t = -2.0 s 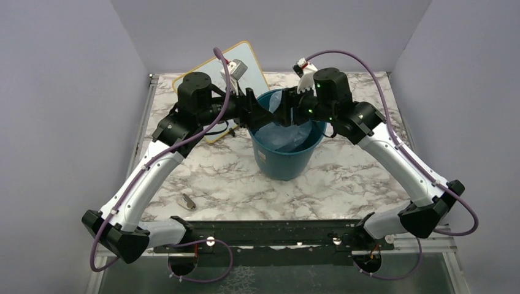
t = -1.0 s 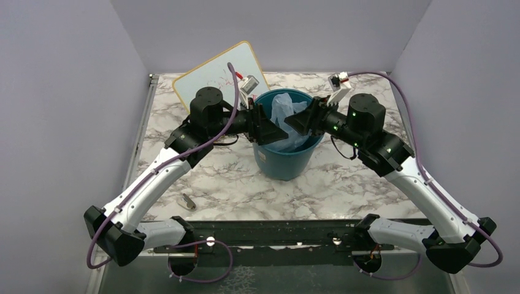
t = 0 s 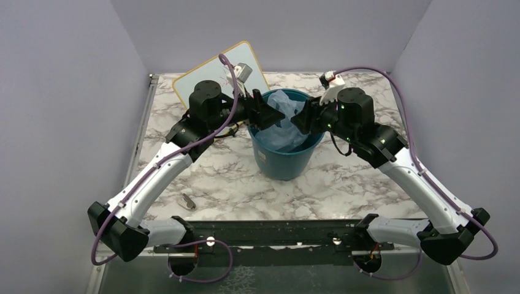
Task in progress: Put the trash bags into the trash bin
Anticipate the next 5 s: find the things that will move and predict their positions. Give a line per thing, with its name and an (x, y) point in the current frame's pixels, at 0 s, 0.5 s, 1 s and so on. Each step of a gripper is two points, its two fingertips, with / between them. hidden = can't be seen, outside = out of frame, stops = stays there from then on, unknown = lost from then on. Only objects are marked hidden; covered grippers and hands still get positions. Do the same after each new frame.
robot's left gripper: (273, 109)/(284, 114) (279, 106)/(288, 107) (274, 109)/(287, 111) (275, 110)/(283, 110) (278, 108)/(278, 108) (276, 108)/(276, 108) (275, 110)/(275, 110) (267, 108)/(267, 108) (236, 108)/(236, 108) (224, 120)/(224, 120) (237, 136)/(237, 136)
robot's right gripper: (292, 118)/(302, 115) (289, 126)/(289, 126) (283, 121)/(283, 121) (271, 126)/(271, 126) (270, 128)/(271, 126) (293, 110)/(304, 107) (274, 114)/(288, 112) (282, 108)/(284, 108) (338, 98)/(339, 98) (348, 114)/(350, 114) (328, 136)/(331, 137)

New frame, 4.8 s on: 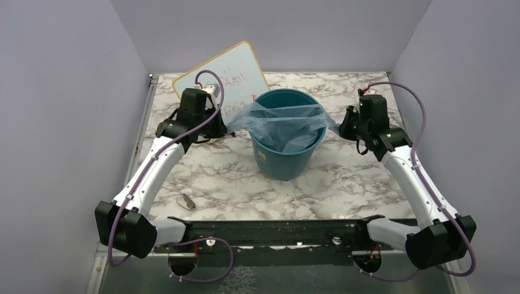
robot's left gripper: (227, 131)/(227, 131) (243, 134)/(243, 134) (226, 126)/(241, 122) (222, 131)/(241, 124) (219, 126)/(237, 118) (226, 127)/(241, 119) (234, 132)/(244, 127) (232, 129)/(241, 125) (225, 114)/(243, 111) (238, 114)/(247, 104) (233, 118)/(239, 103)
robot's right gripper: (340, 129)/(343, 129) (321, 137)/(327, 139) (335, 121)/(353, 123) (321, 111)/(335, 108) (306, 111)/(316, 102) (299, 116)/(304, 106) (299, 105)/(299, 105) (309, 96)/(309, 96) stops

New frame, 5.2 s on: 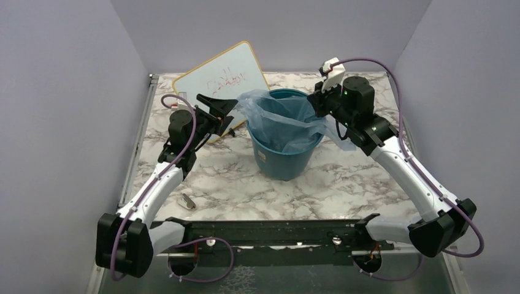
robot's left gripper: (232, 115)/(236, 100) (244, 117)/(244, 116) (240, 127)/(243, 118) (229, 114)/(231, 99) (236, 113)/(234, 94) (243, 113)/(241, 99) (243, 106)/(242, 100) (245, 108)/(245, 108) (250, 114)/(250, 114) stops
robot's right gripper: (308, 96)/(308, 96) (308, 98)/(308, 98) (309, 98)/(309, 98) (308, 99)/(308, 99) (308, 99)/(308, 99) (307, 98)/(307, 98) (307, 98)/(307, 98) (310, 91)/(310, 91) (315, 87)/(315, 87) (290, 97)/(298, 85) (279, 114)/(283, 96)

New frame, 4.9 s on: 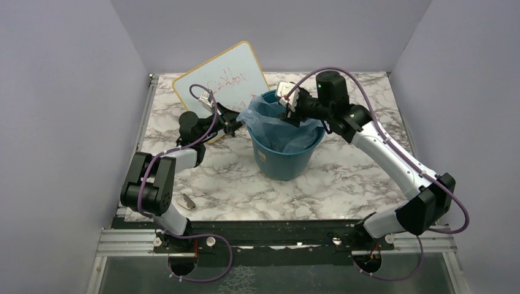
translucent blue trash bag: (281, 124) (281, 124) (280, 122) (282, 120) (283, 119) stops
robot's left gripper: (251, 115)/(251, 115) (252, 114)/(252, 114) (252, 114)/(252, 114) (245, 111)/(245, 111) (241, 113)/(241, 113) (241, 115)/(241, 115) (241, 116)/(241, 116) (241, 116)/(241, 116) (241, 116)/(241, 116) (242, 120)/(242, 120) (251, 131)/(251, 131)
robot's right gripper: (278, 115)/(283, 97) (274, 112)/(277, 100) (278, 99)/(278, 99) (284, 84)/(284, 84) (289, 82)/(300, 73) (336, 75)/(358, 76) (345, 110)/(362, 119) (344, 119)/(362, 126) (337, 124)/(353, 131) (327, 134)/(336, 140) (324, 142)/(334, 149)

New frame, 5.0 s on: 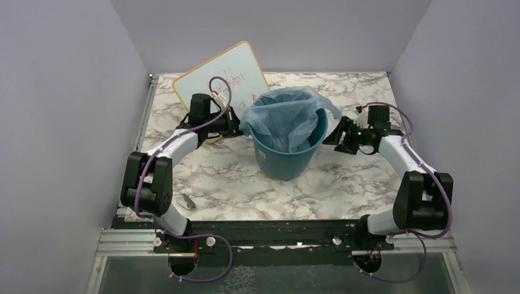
robot's left gripper: (251, 131)/(251, 131) (250, 123)/(250, 123) (248, 116)/(248, 116) (248, 118)/(248, 118) (248, 117)/(248, 117) (248, 116)/(248, 116) (248, 115)/(248, 115) (248, 117)/(248, 117) stops
robot's right gripper: (324, 142)/(334, 148) (350, 98)/(367, 105) (308, 92)/(320, 85) (300, 100)/(307, 87) (293, 102)/(297, 91) (288, 105)/(290, 95) (291, 82)/(291, 82) (300, 89)/(303, 86) (318, 76)/(337, 70) (357, 98)/(370, 108) (337, 116)/(343, 128)

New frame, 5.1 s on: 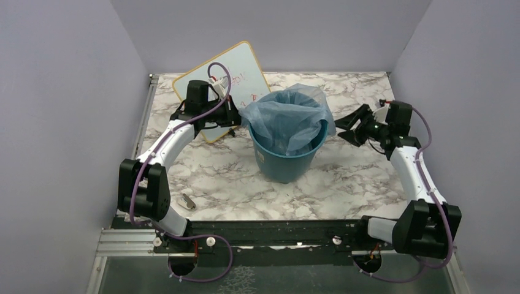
robot's left gripper: (248, 121)/(248, 121) (247, 134)/(247, 134) (247, 127)/(247, 127) (247, 124)/(247, 124) (247, 124)/(247, 124) (247, 124)/(247, 124) (247, 126)/(247, 126) stops
robot's right gripper: (333, 123)/(338, 133) (320, 143)/(325, 152) (351, 106)/(363, 118) (336, 117)/(338, 135) (330, 125)/(329, 132) (328, 132)/(328, 132) (323, 143)/(323, 143) (321, 148)/(321, 148) (325, 146)/(326, 148) (357, 94)/(363, 98) (294, 94)/(299, 85)

